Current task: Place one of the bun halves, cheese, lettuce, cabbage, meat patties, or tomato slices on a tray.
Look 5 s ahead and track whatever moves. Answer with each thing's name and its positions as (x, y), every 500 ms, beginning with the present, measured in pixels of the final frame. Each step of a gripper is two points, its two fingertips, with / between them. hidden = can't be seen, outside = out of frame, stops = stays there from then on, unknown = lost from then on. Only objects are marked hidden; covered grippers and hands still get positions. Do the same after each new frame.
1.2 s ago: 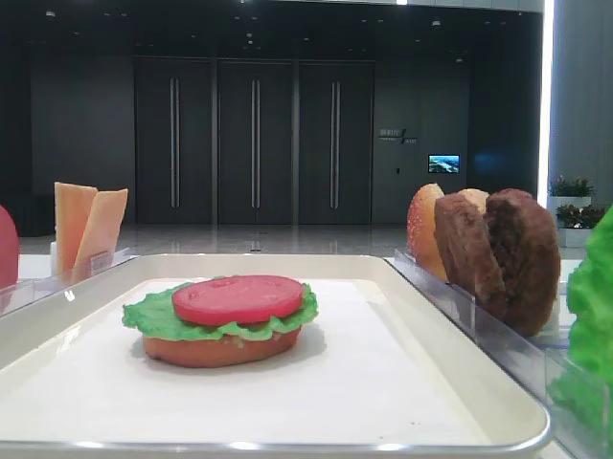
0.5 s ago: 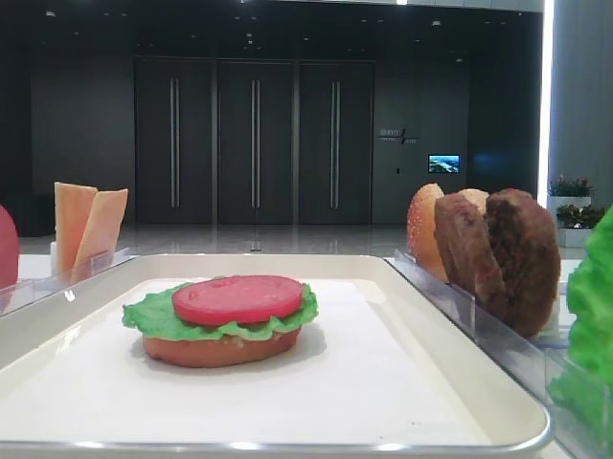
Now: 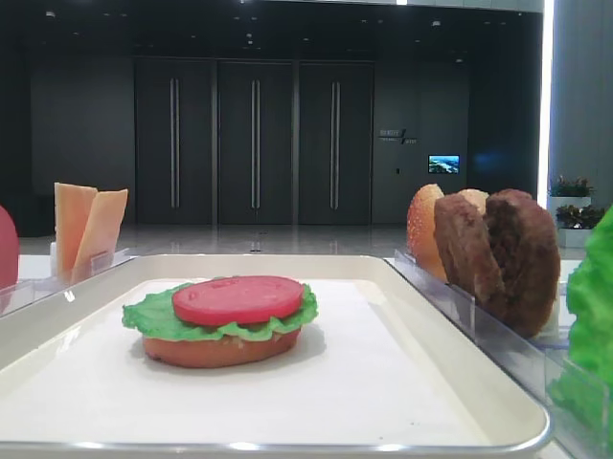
brown meat patty: (470, 258) (470, 258) (470, 258) (470, 258) (470, 258) (470, 258) (470, 258) (468, 256) (433, 171) (290, 149) (196, 174)
robot's right gripper: outside outside outside (442, 88)/(485, 87) (384, 153)/(439, 152) (398, 193)/(457, 185) (411, 209)/(467, 196) (423, 245)/(458, 235) (411, 148)/(429, 144) (204, 63)/(223, 75) (213, 140)/(229, 155)

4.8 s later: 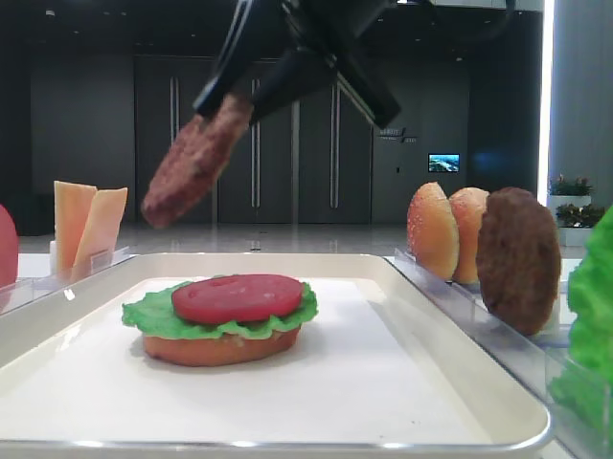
brown meat patty: (196, 161) (196, 204) (198, 224) (209, 247) (211, 254) (230, 288) stops
robot's right gripper: (198, 115)/(215, 130) (205, 158)/(220, 172) (206, 182)/(221, 196) (217, 207)/(233, 220) (221, 215)/(237, 228) (244, 214)/(294, 241) (458, 190)/(506, 182) outside outside stops

